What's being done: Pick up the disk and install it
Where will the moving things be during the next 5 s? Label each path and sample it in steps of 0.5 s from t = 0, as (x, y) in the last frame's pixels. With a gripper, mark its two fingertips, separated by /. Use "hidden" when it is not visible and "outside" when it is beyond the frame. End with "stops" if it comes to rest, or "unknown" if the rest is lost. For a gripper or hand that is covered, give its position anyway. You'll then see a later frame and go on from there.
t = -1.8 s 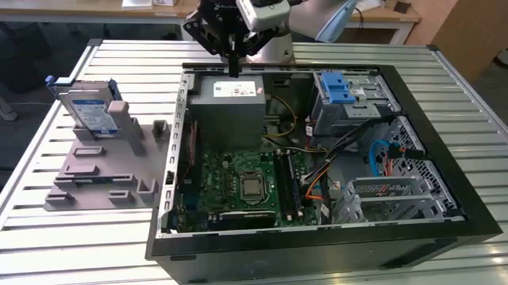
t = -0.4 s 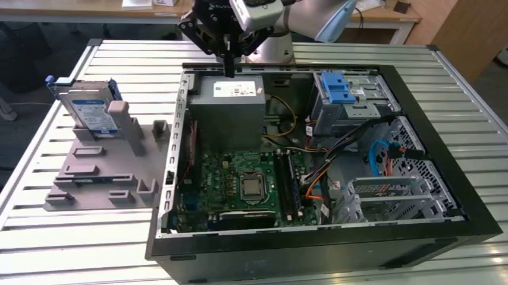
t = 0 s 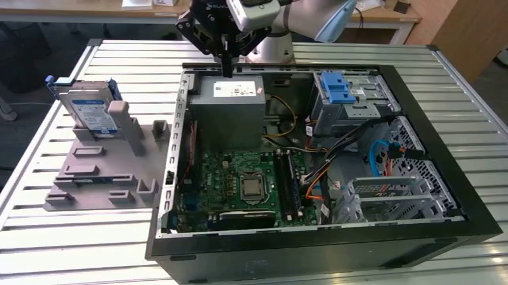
gripper: (230, 76)/(230, 76) (227, 76)/(227, 76) (223, 76)/(223, 76) (219, 76)/(218, 76) (215, 76)/(214, 76) (211, 76)/(211, 76) (206, 76)/(206, 76) (202, 76)/(201, 76) (196, 76)/(195, 76) (188, 76)/(188, 76) (181, 76)/(181, 76)

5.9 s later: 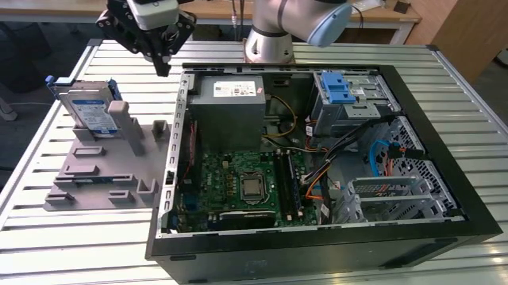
gripper: (168, 75)/(167, 75) (161, 75)/(161, 75) (155, 74)/(154, 74) (146, 72)/(146, 72) (138, 71)/(138, 71) (132, 71)/(132, 71) (127, 71)/(127, 71) (123, 71)/(122, 71) (118, 71)/(118, 71) (113, 71)/(113, 71) (109, 71)/(108, 71)

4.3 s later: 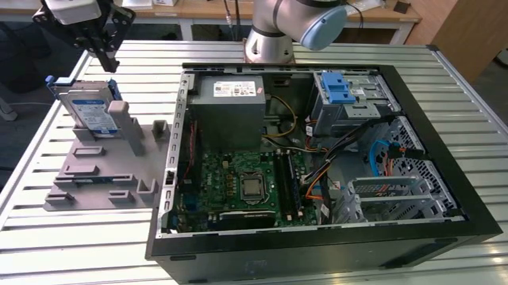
gripper: (115, 71)/(115, 71) (111, 71)/(110, 71) (106, 71)/(105, 71) (101, 71)/(101, 71) (96, 71)/(95, 71) (91, 71)/(90, 71) (85, 71)/(85, 71) (81, 71)/(80, 71) (75, 70)/(75, 70) (69, 68)/(68, 68) (62, 67)/(61, 67)

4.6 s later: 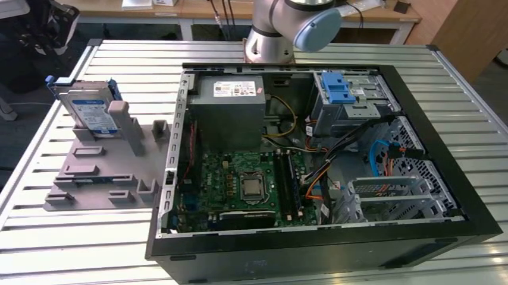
gripper: (67, 68)/(67, 68) (60, 67)/(60, 67) (55, 67)/(55, 67) stops

